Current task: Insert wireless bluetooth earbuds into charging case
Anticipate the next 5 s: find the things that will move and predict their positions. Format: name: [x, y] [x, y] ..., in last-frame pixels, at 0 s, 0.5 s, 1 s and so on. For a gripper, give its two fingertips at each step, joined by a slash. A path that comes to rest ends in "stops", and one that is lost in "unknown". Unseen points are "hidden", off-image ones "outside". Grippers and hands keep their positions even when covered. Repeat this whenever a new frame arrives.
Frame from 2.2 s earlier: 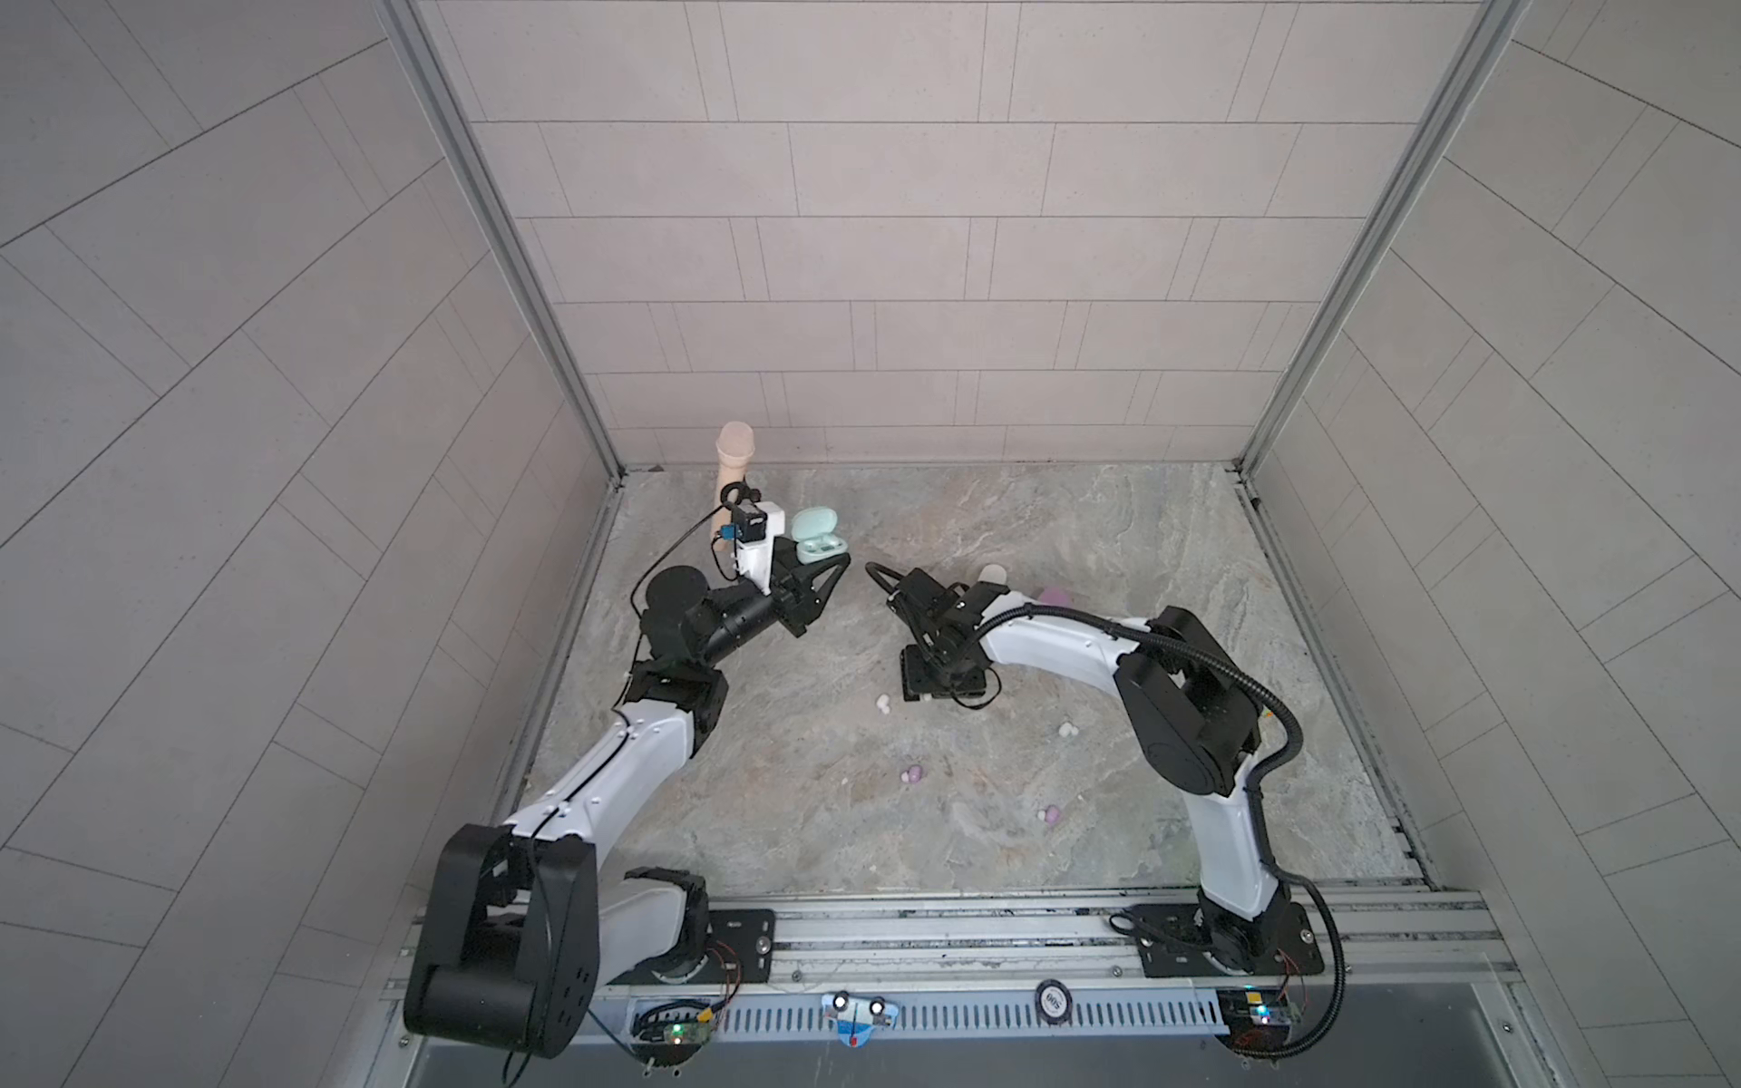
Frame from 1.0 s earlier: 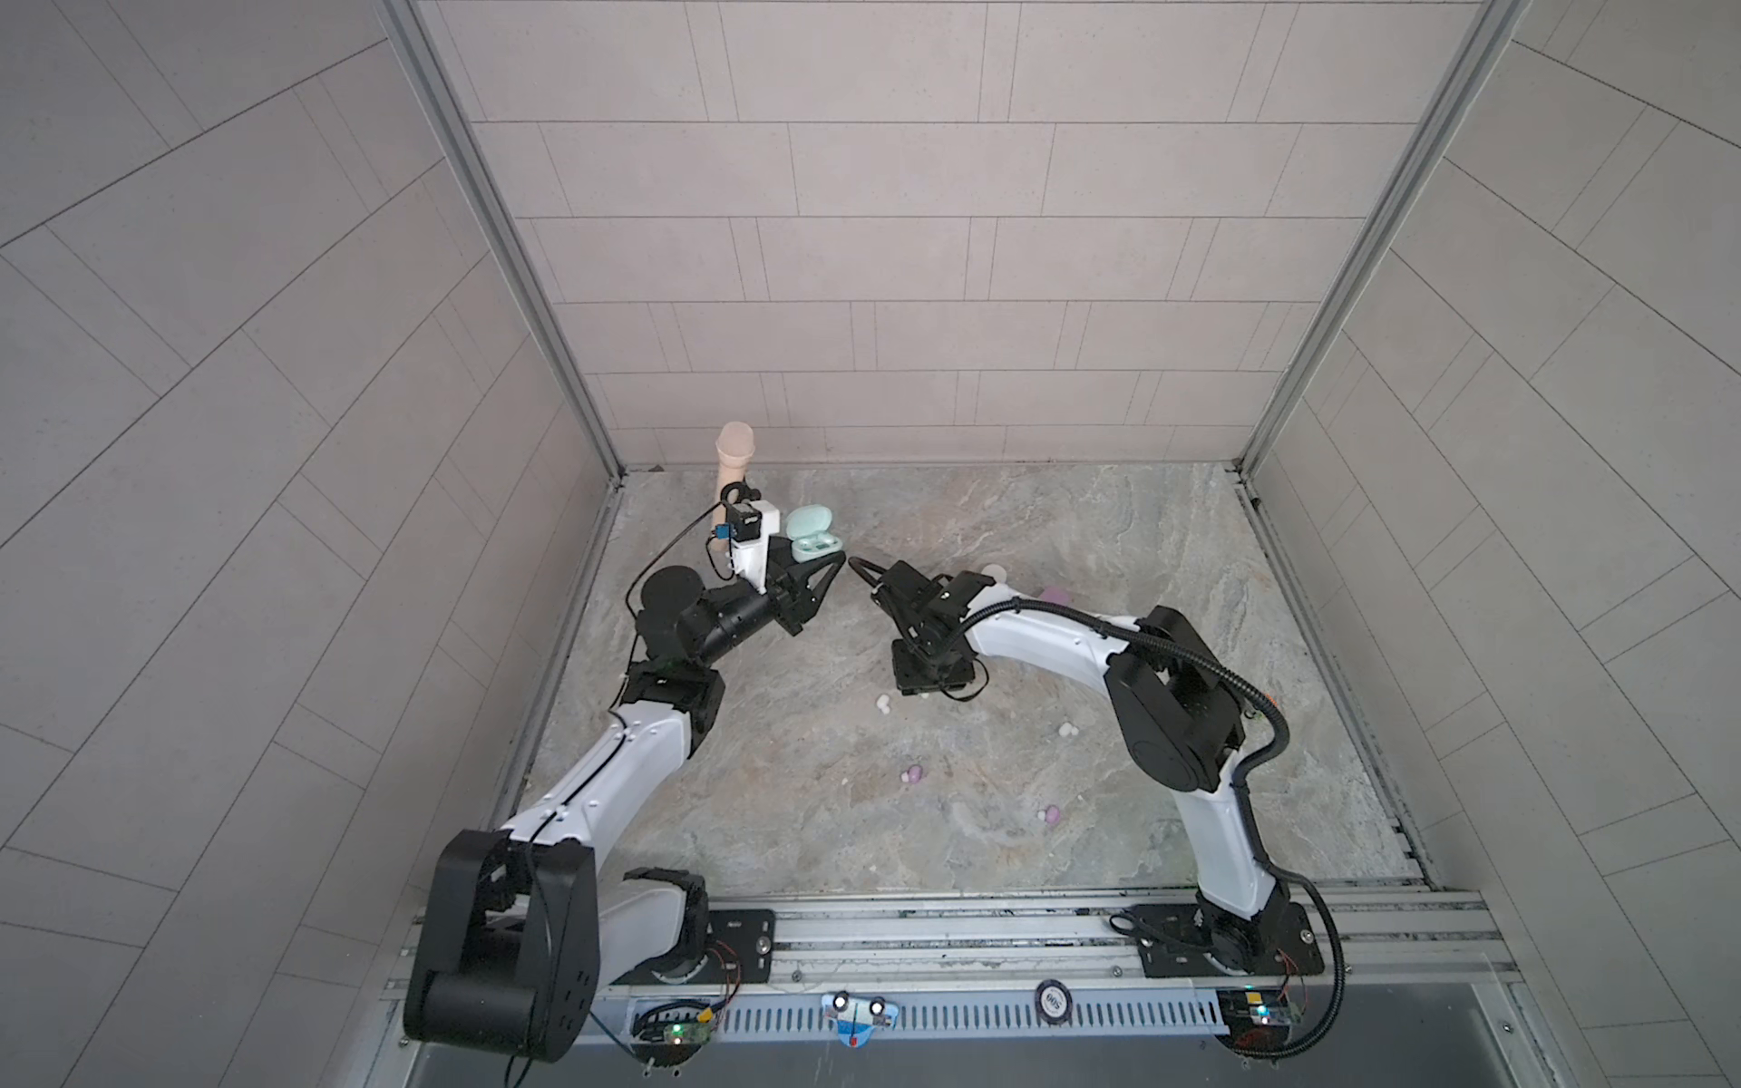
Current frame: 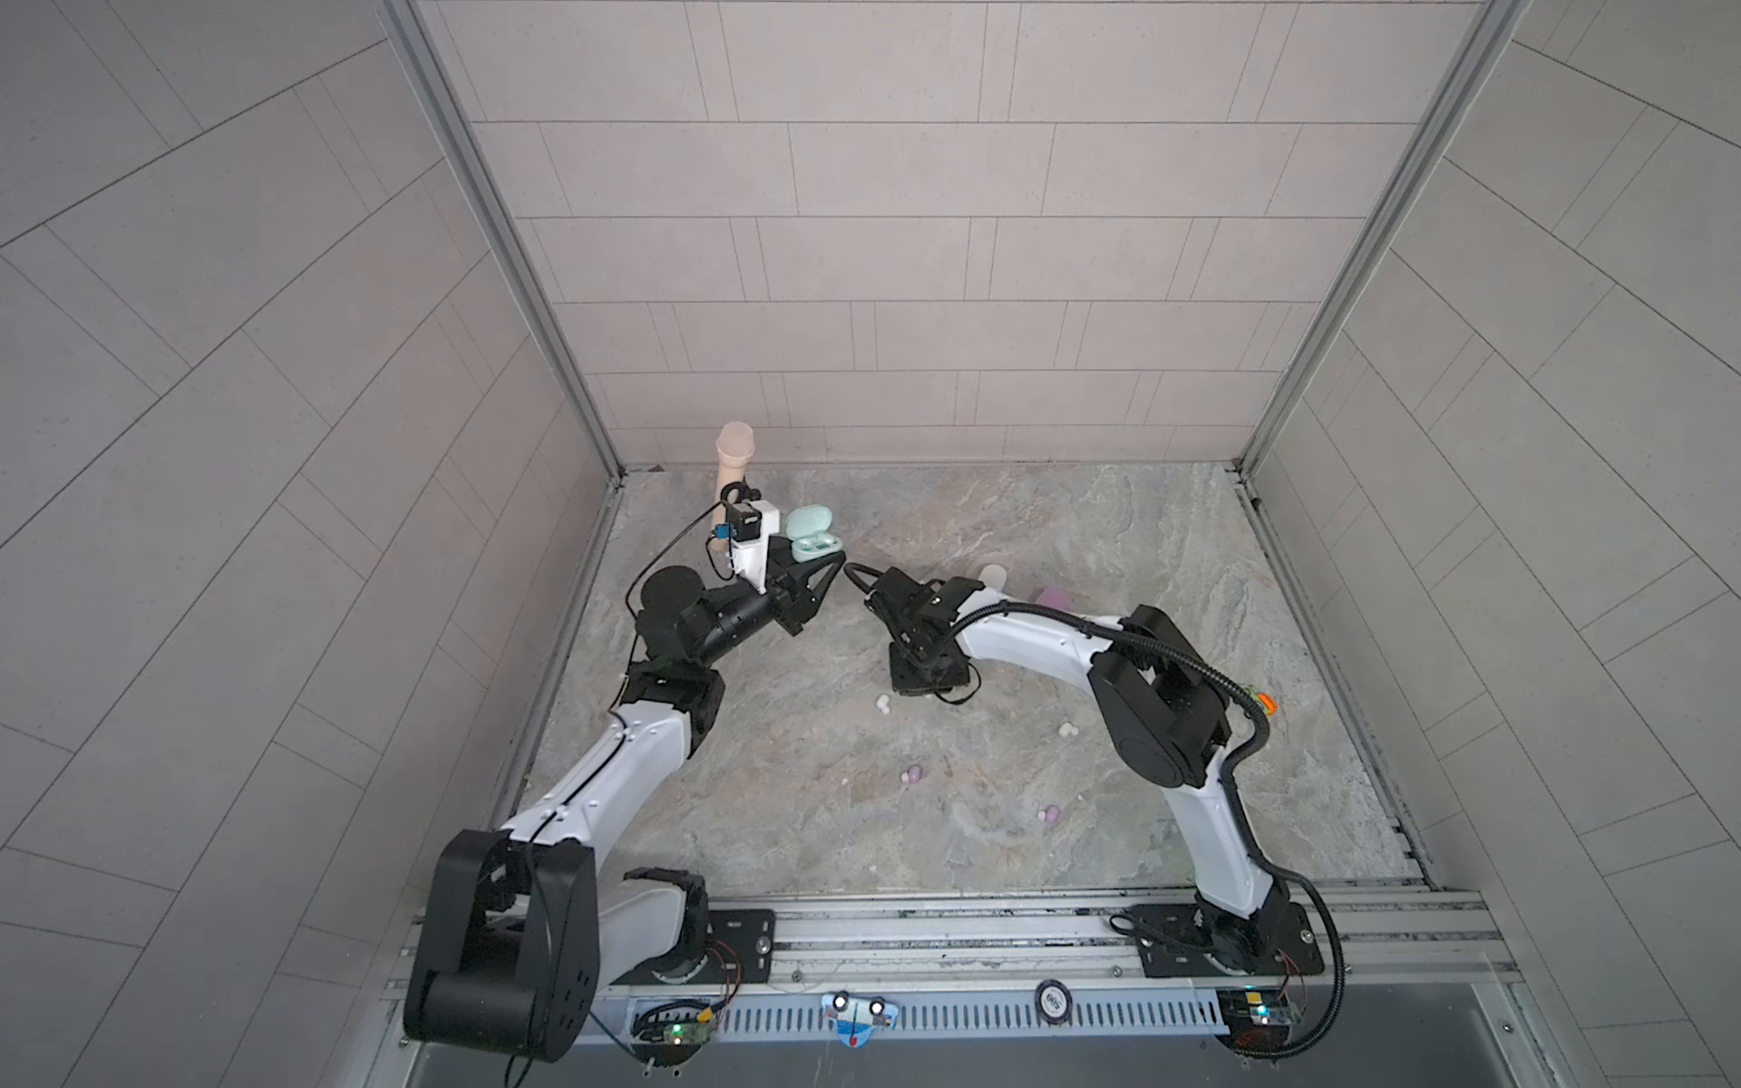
mint green charging case: [811, 533] [824, 538] [882, 554] [946, 572] [978, 580] [985, 584] [985, 582] [985, 582] [984, 583] [982, 590] [985, 601]
left gripper: [843, 555]/[816, 544] [857, 559]/[830, 549] [912, 580]/[887, 566] [973, 603]/[951, 586] [1005, 613]/[983, 594] stops
right gripper: [903, 691]/[909, 683] [939, 693]/[945, 685] [969, 648]/[973, 640] [991, 596]/[994, 588] [975, 579]/[978, 570] [968, 575]/[970, 567] [964, 579]/[967, 571] [972, 580]/[975, 572] [990, 580]/[996, 568] [1001, 555]/[1012, 541] [977, 577]/[990, 563]

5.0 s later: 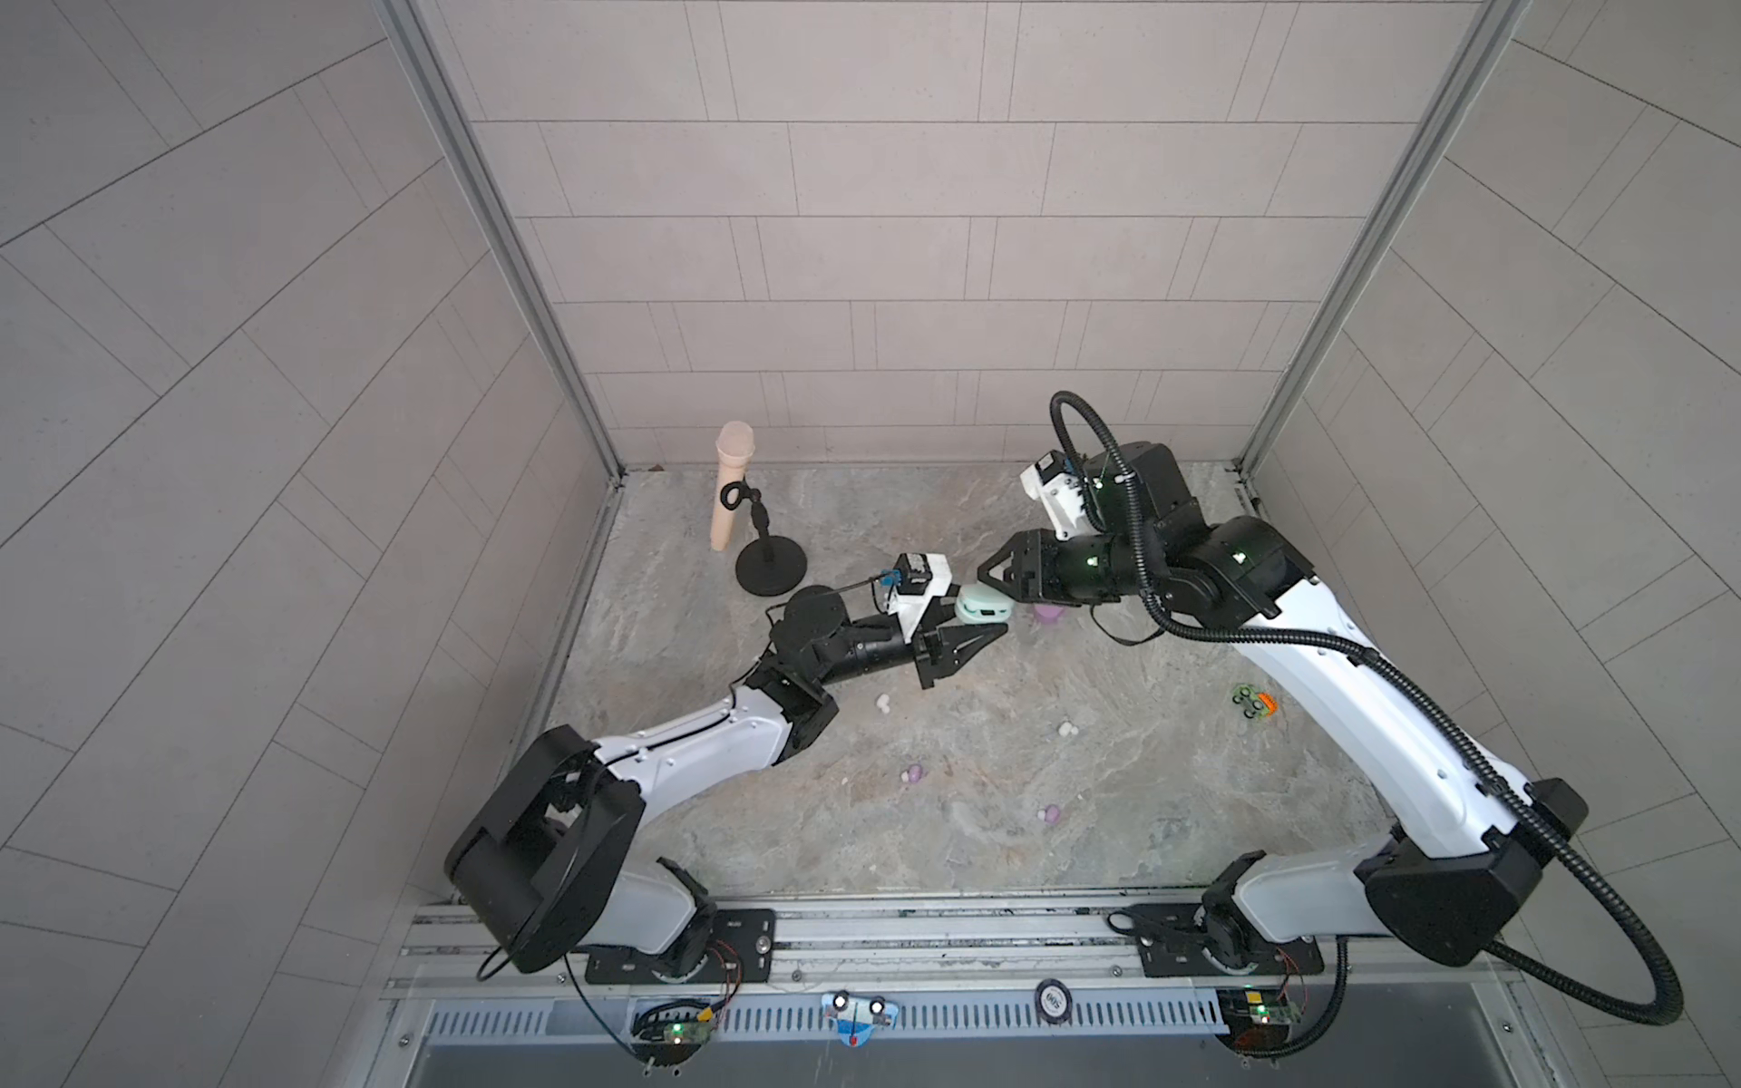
mint green charging case: [985, 601] [982, 609] hidden hidden hidden hidden [1167, 707] stops
left gripper: [1009, 626]/[987, 607] [1006, 628]/[985, 609] [1001, 639]/[968, 608] [995, 649]/[951, 607] [967, 643]/[912, 603] [939, 636]/[879, 601] [933, 634]/[873, 601] [933, 634]/[873, 601] [947, 642]/[892, 601] stops
right gripper: [977, 577]/[990, 563] [971, 612]/[985, 590] [993, 612]/[1006, 591] [1014, 612]/[1028, 593] [1086, 645]/[1104, 628] [1138, 687]/[1168, 674] [1134, 696]/[1178, 685] [1134, 650]/[1172, 639] [1061, 588]/[1088, 577] [1025, 592]/[1063, 590] [1017, 613]/[1056, 609]

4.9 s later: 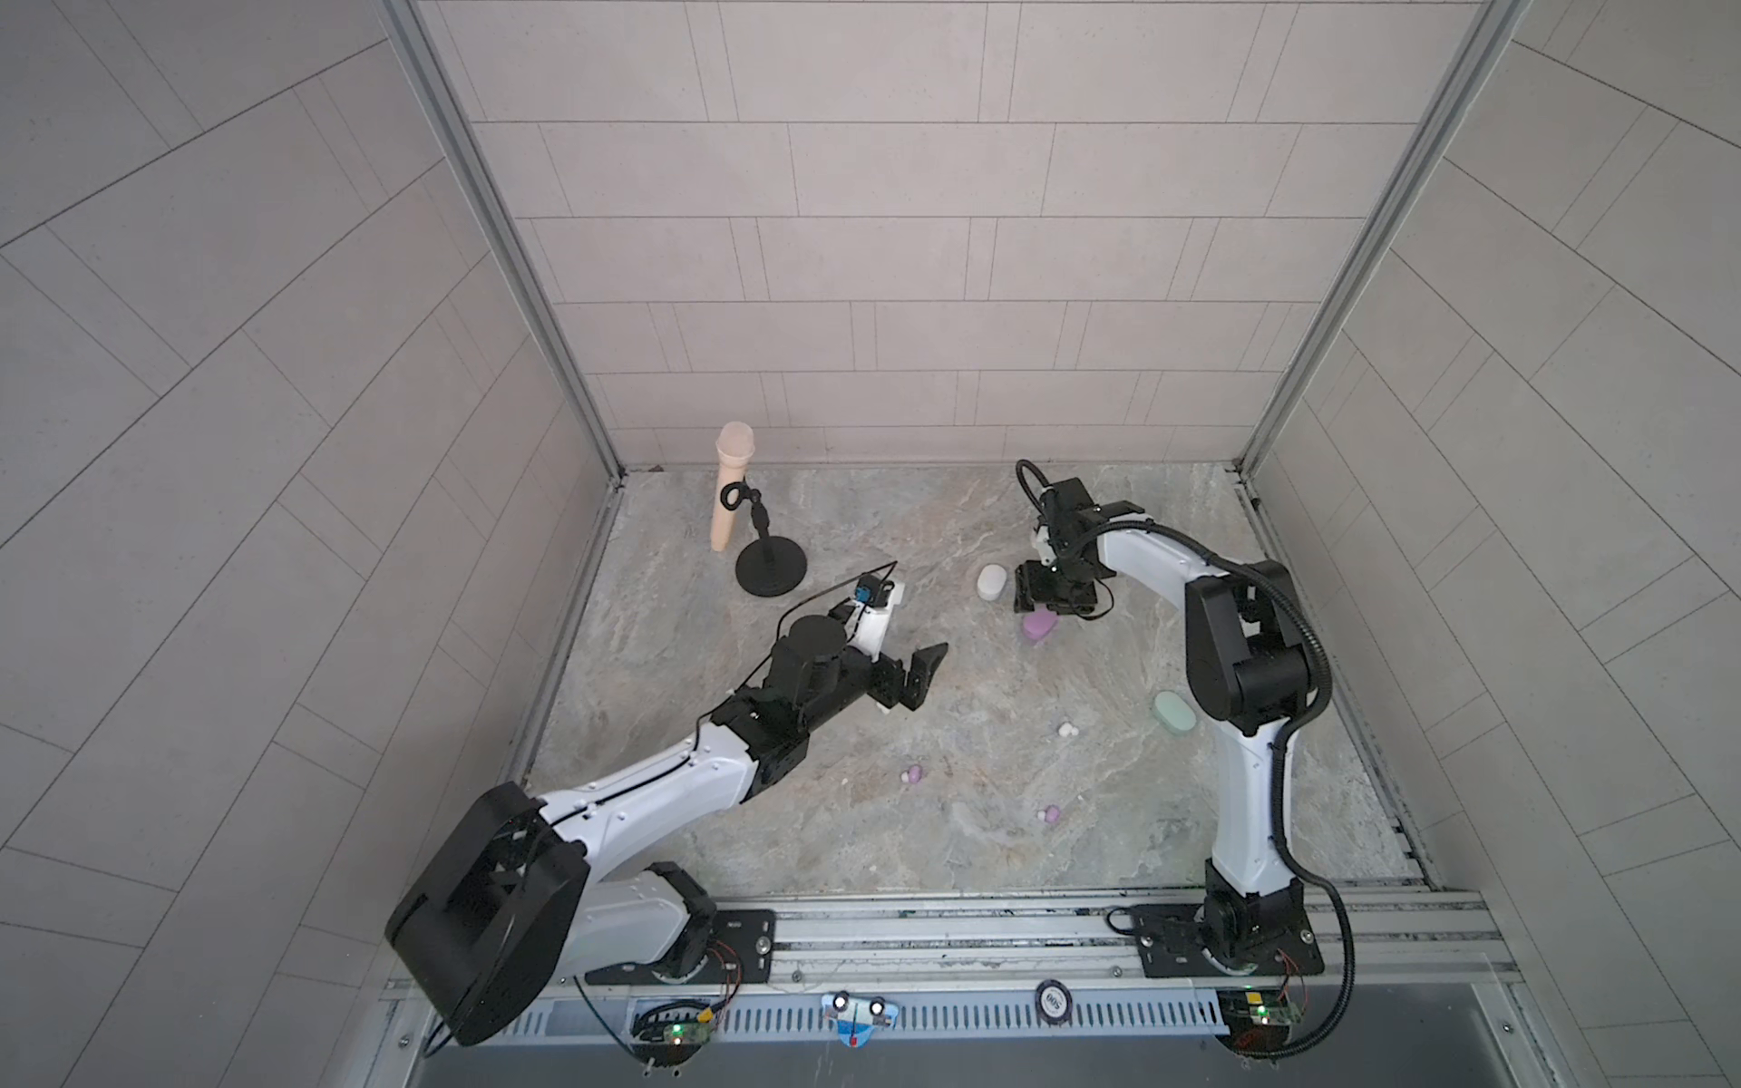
purple charging case: [1036, 623] [1028, 628] [1028, 628] [1028, 628] [1028, 627] [1033, 621] [1042, 612] hidden [1042, 658] stops
left gripper: [947, 645]/[892, 601] [947, 645]/[892, 601] [947, 645]/[892, 601] [947, 642]/[892, 601] [947, 642]/[892, 601] [955, 651]/[902, 608] [983, 672]/[935, 624] [1043, 685]/[1001, 630] [1066, 685]/[1026, 629] [1070, 681]/[1033, 632] [1068, 678]/[1036, 639]
right gripper: [1020, 609]/[1058, 607] [1006, 628]/[1047, 620] [1004, 628]/[1045, 615] [1009, 634]/[1042, 615] [1009, 634]/[1042, 615] [1015, 630]/[1045, 610] [1027, 626]/[1053, 605] [1035, 644]/[1055, 624] stops

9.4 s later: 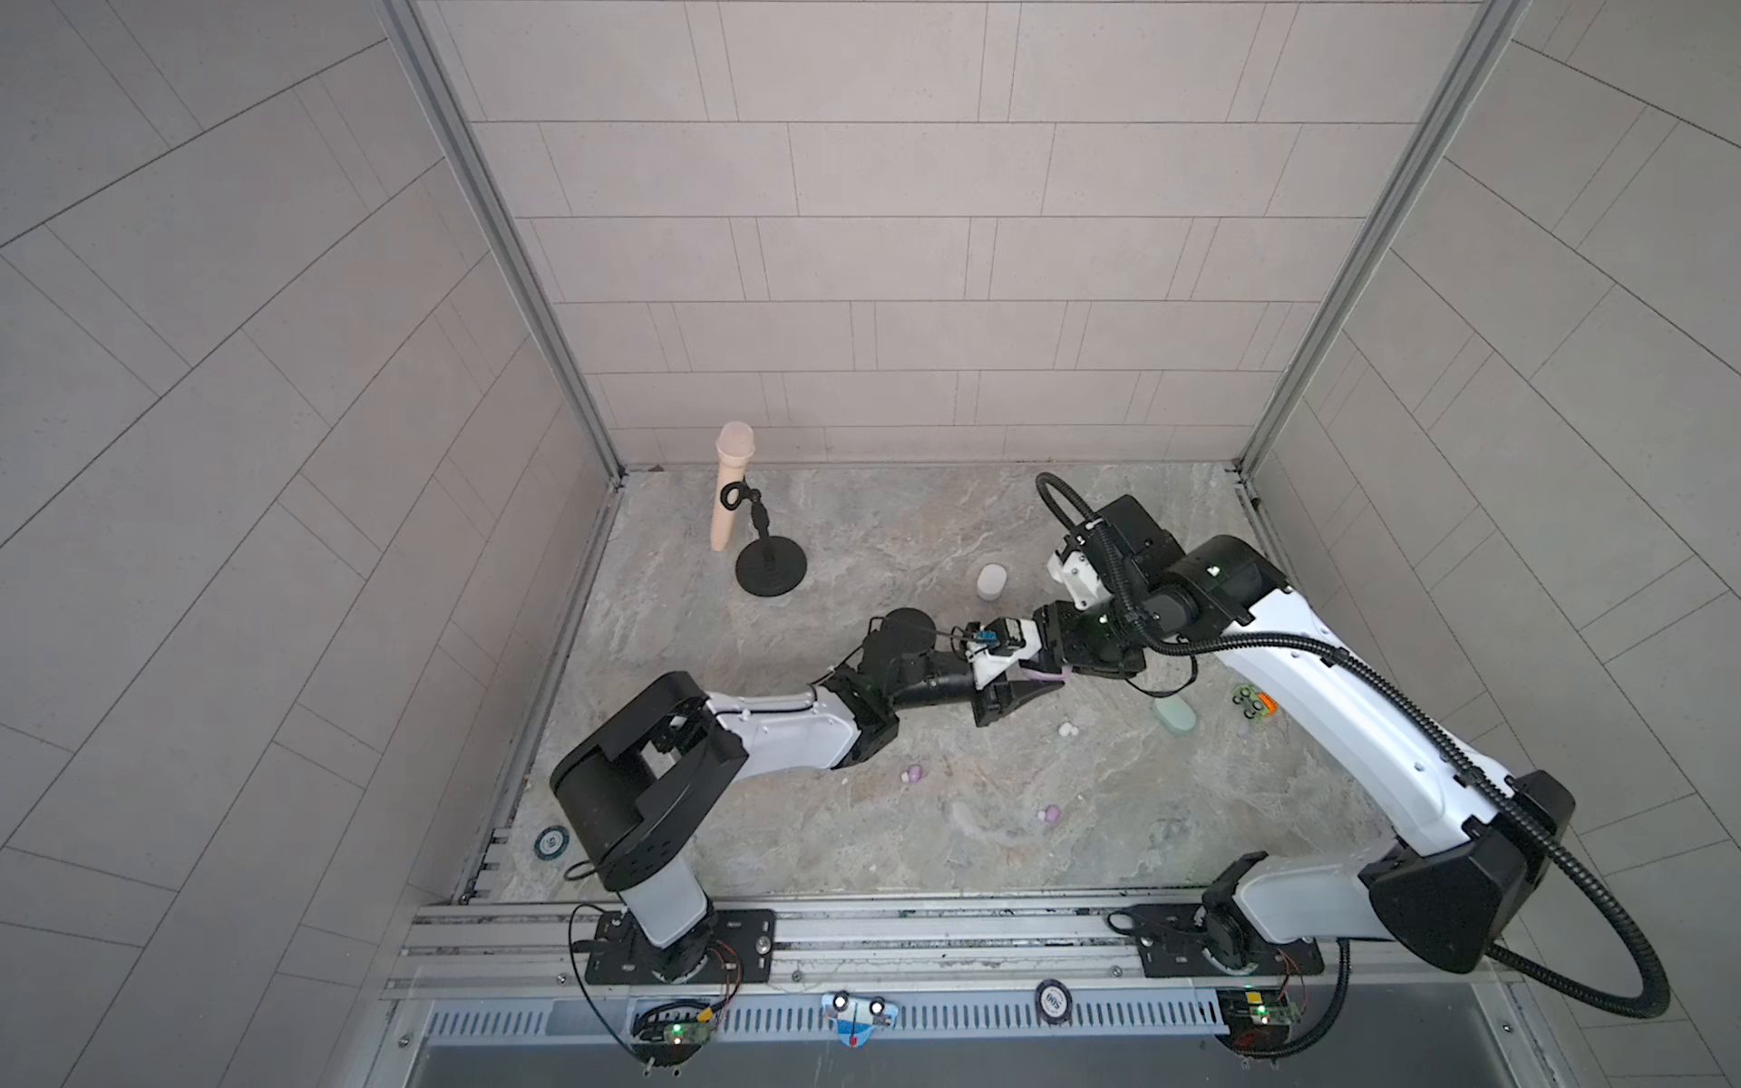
purple charging case: [1036, 664] [1031, 671] [1026, 678] [1021, 685] [1016, 686] [1019, 687] [1003, 676] [967, 660] [943, 656] stops
left gripper: [1064, 680]/[1039, 656] [1056, 692]/[1035, 665] [1049, 703]/[1031, 674] [1042, 712]/[1026, 682] [1038, 713]/[1022, 683] [1039, 718]/[1024, 690] [1022, 710]/[1007, 684] [990, 693]/[970, 670] [968, 685]/[945, 665] stops
right gripper: [1026, 661]/[1045, 645] [1029, 678]/[1047, 660] [1032, 694]/[1049, 676] [1032, 707]/[1048, 688] [1028, 707]/[1045, 689] [1031, 685]/[1046, 672] [1034, 672]/[1049, 662] [1042, 737]/[1055, 714] [1037, 796]/[1055, 767] [1020, 808]/[1049, 783] [1005, 794]/[1039, 776]

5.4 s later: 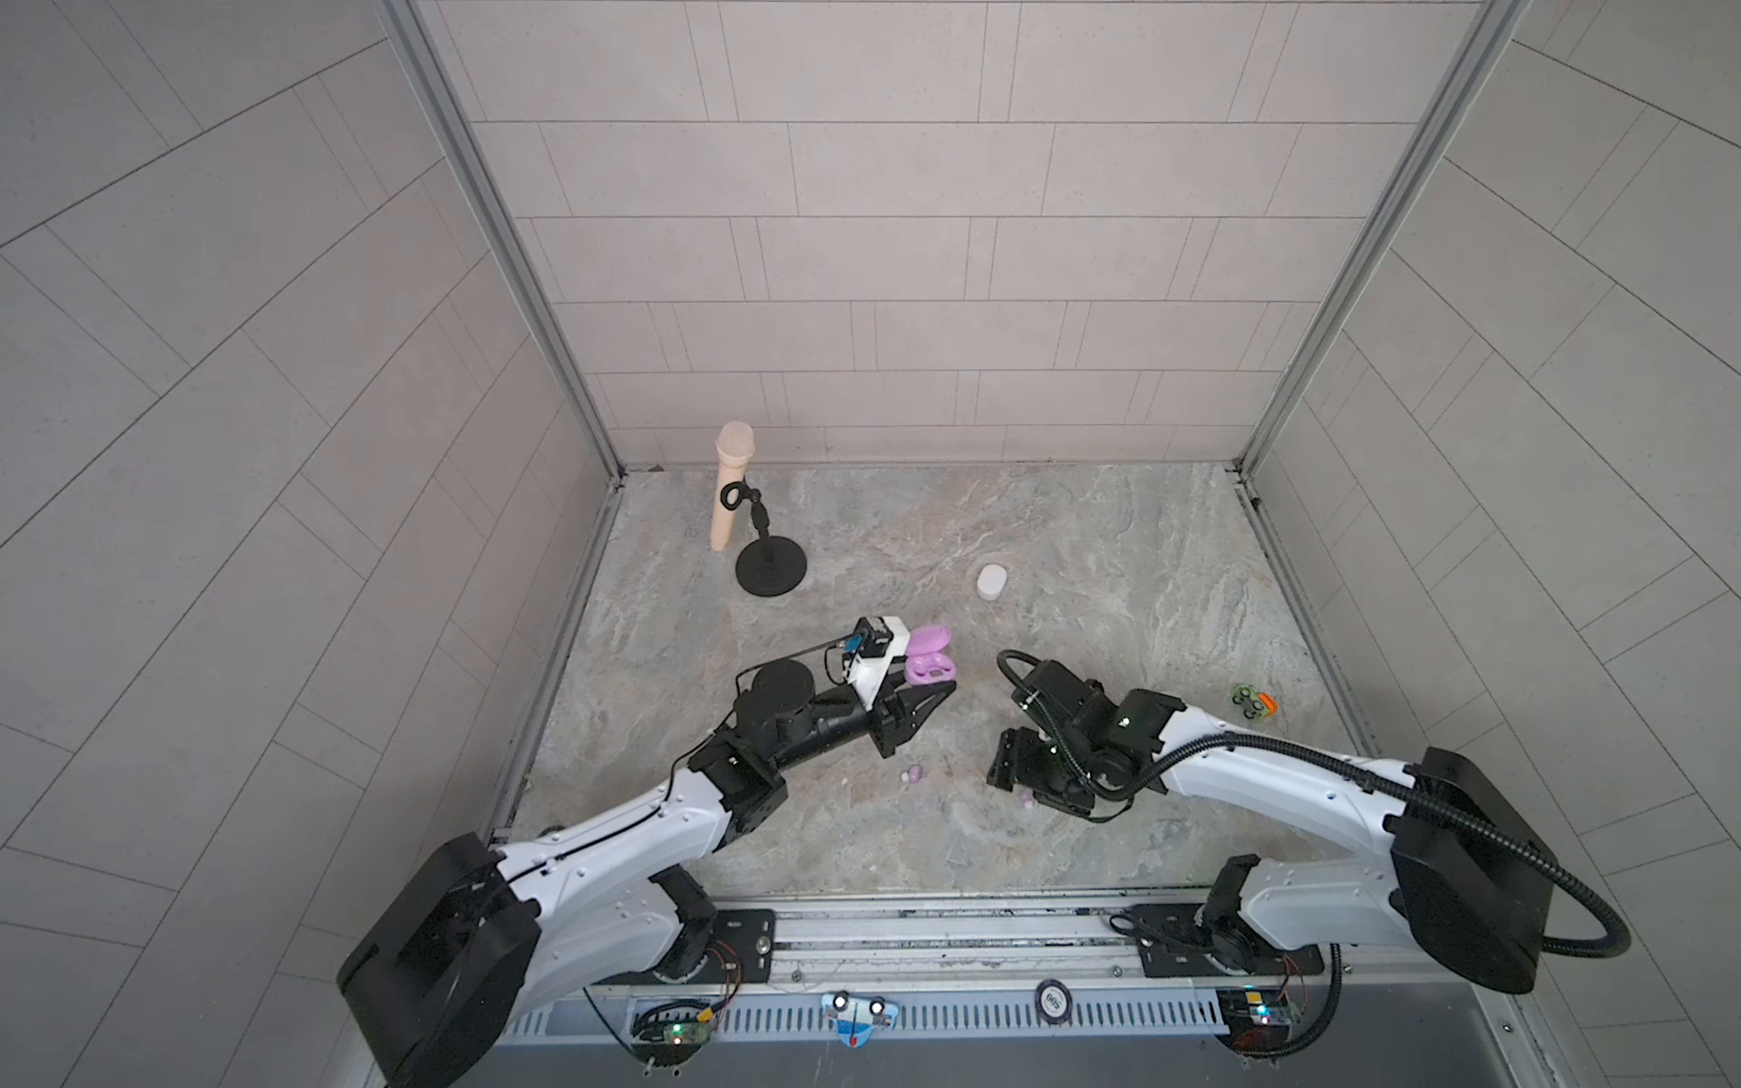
purple charging case: [930, 656] [923, 657] [918, 658] [915, 657] [914, 657] [929, 655] [956, 649] [989, 641] [1016, 627] stops
purple earbud: [1026, 794] hidden hidden hidden hidden hidden hidden [1032, 639] stops
left gripper: [958, 683]/[933, 664] [950, 684]/[925, 665] [945, 685]/[921, 666] [942, 684]/[918, 665] [941, 684]/[917, 665] [956, 684]/[932, 664] [983, 682]/[959, 660] [1012, 675]/[992, 652] [1037, 665]/[1021, 640] stops
right gripper: [993, 783]/[1031, 770] [1016, 790]/[1035, 778] [1012, 790]/[1024, 781] [1003, 789]/[1013, 782] [1008, 784]/[1014, 778] [1018, 726]/[1022, 719] [1027, 650]/[1030, 642] stops

